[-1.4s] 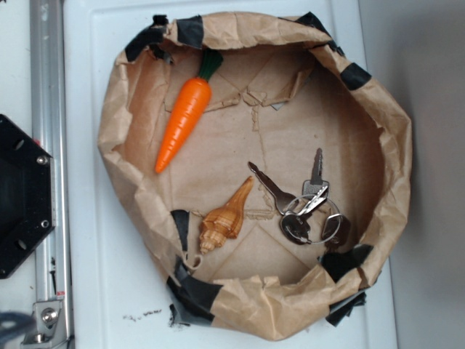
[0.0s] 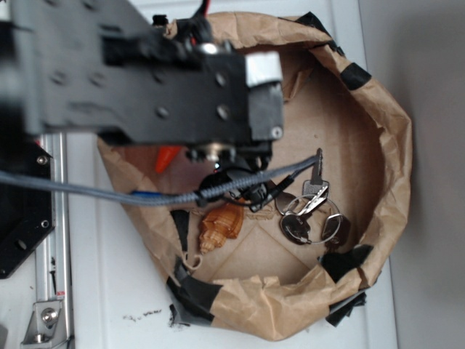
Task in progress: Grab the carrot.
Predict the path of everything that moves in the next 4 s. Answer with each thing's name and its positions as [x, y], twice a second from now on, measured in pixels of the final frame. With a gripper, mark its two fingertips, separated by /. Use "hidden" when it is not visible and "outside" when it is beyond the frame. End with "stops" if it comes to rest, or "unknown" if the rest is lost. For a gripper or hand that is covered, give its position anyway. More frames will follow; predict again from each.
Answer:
orange toy carrot: [188, 111] [188, 111] [188, 111] [188, 111] [191, 110] [203, 118] [220, 124] [234, 141] [270, 154]
robot's right gripper: [194, 117]/[236, 178] [198, 127]/[236, 184] [198, 127]/[236, 185] [181, 113]/[214, 170] [180, 94]/[214, 150] [193, 104]/[224, 154] [214, 115]/[237, 153] [228, 131]/[250, 173] [261, 148]/[276, 203]

